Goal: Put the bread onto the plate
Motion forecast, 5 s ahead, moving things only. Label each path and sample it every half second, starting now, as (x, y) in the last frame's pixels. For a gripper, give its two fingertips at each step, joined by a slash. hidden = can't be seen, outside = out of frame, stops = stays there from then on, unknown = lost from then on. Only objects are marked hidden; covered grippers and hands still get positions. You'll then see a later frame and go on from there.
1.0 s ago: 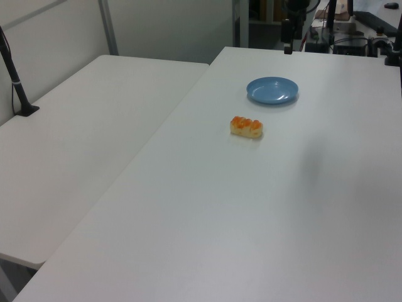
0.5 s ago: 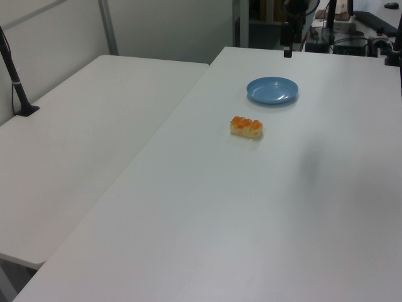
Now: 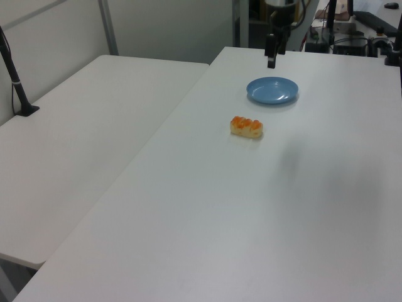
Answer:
orange-topped bread loaf: (246, 127) (246, 127) (246, 127) (246, 127) (248, 112) (263, 93) (272, 85) (270, 90) stops
gripper: (281, 55)/(272, 68) (262, 87)/(251, 100) (256, 107)/(243, 120) (252, 123)/(239, 134) (247, 119)/(243, 123) (264, 86)/(261, 90) (271, 85)/(269, 90) (271, 83)/(266, 95) (261, 69)/(253, 82) (280, 44)/(271, 56) (298, 38)/(291, 50)

